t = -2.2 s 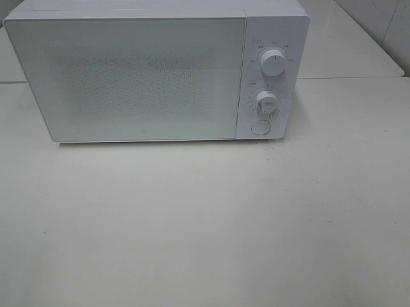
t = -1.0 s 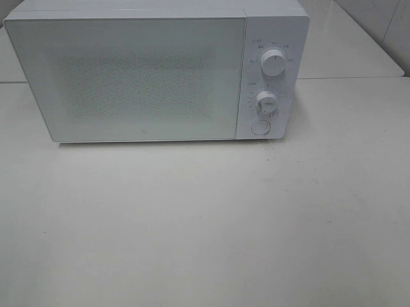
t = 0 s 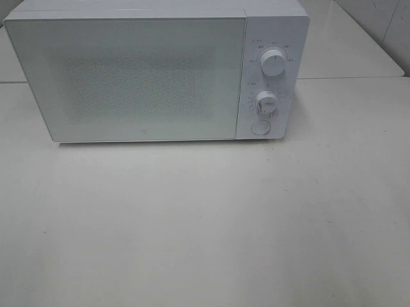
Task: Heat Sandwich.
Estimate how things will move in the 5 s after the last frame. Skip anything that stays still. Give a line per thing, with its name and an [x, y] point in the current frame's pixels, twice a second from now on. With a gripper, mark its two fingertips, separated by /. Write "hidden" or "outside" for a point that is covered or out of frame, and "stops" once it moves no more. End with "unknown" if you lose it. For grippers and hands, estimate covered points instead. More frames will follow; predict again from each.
black robot gripper: outside outside [383, 46]/[388, 45] [356, 69]/[361, 68] [310, 106]/[316, 106] [260, 128]/[266, 128] [249, 129]/[256, 129] [258, 118]/[262, 122] [271, 121]/[272, 127] [282, 135]/[283, 140] [282, 134]/[283, 139]

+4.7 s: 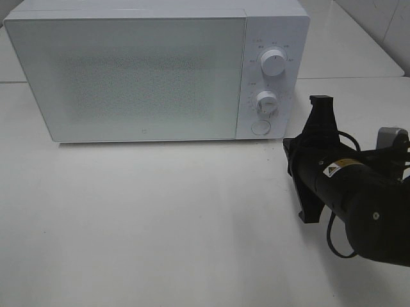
white microwave door: [135, 81] [135, 81] [135, 81] [135, 81] [135, 81] [135, 81] [126, 94] [113, 116] [87, 135] [69, 146] [69, 146]
black robot gripper: [286, 141]/[287, 146] [274, 131]/[274, 136] [264, 128]/[264, 132] [261, 128]/[261, 131] [260, 126]/[260, 130] [259, 124]/[259, 128] [259, 124]/[259, 128] [257, 124]/[257, 127] [257, 122]/[257, 126] [258, 121]/[258, 124] [254, 125]/[253, 130]

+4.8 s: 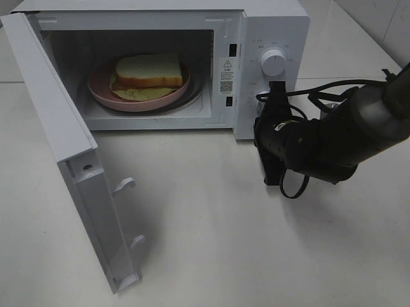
black robot gripper: [258, 120]/[258, 124] [247, 133]/[245, 139] [236, 146]/[232, 154] [238, 148]/[235, 162] [247, 125]/[243, 157] [260, 112]/[262, 170] [269, 112]/[273, 174] [262, 106]/[266, 169] [234, 90]/[237, 149] [205, 83]/[206, 140] [177, 75]/[176, 130]

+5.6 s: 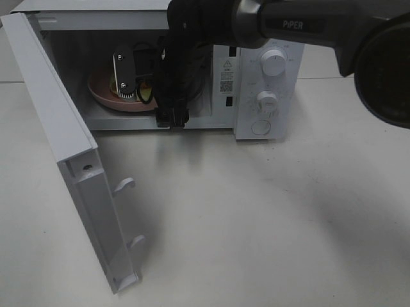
pink plate: [139, 85] [139, 85] [139, 85] [140, 82] [142, 83] [146, 87] [149, 90] [150, 95] [150, 96] [168, 102] [189, 110]
sandwich: [147, 77] [147, 77] [148, 77] [149, 75] [151, 76] [155, 80] [158, 83] [160, 87] [161, 87] [179, 94] [199, 102]
black robot gripper: [162, 72]/[161, 124] [159, 75]/[157, 124] [156, 83]/[153, 120] [154, 95]/[153, 103] [157, 97]/[157, 104] [165, 102]/[165, 108] [173, 104]/[173, 110] [181, 107]/[182, 113] [188, 108]/[188, 114] [211, 116]/[212, 123] [238, 125]/[238, 132]

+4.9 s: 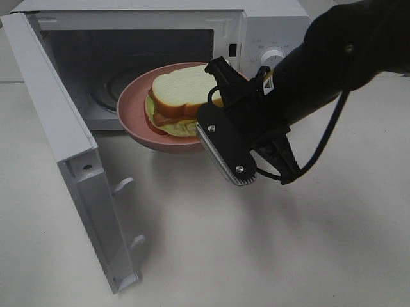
pink plate: [183, 107] [212, 119] [251, 133] [305, 138] [346, 131] [381, 122] [409, 124] [409, 145] [409, 157] [409, 169] [409, 180]
sandwich: [193, 100] [224, 109] [264, 123] [318, 130] hidden hidden hidden hidden hidden hidden hidden
black robot gripper: [230, 122]/[231, 129] [268, 137]/[268, 145] [307, 157]/[306, 166] [362, 163]/[361, 172] [388, 158]/[388, 167] [400, 154]/[400, 162] [409, 157]/[409, 164] [409, 167]/[409, 174] [409, 172]/[409, 178] [409, 181]/[409, 187] [409, 189]/[409, 194]

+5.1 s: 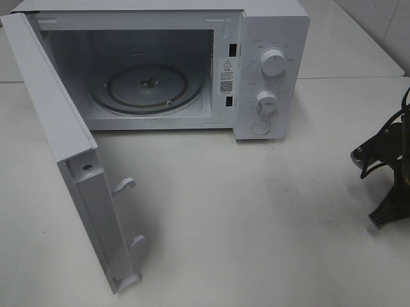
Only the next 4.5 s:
black robot gripper: [409, 191]/[409, 196] [409, 189]/[408, 200] [409, 180]/[396, 203] [409, 171]/[378, 195] outside outside outside outside outside outside

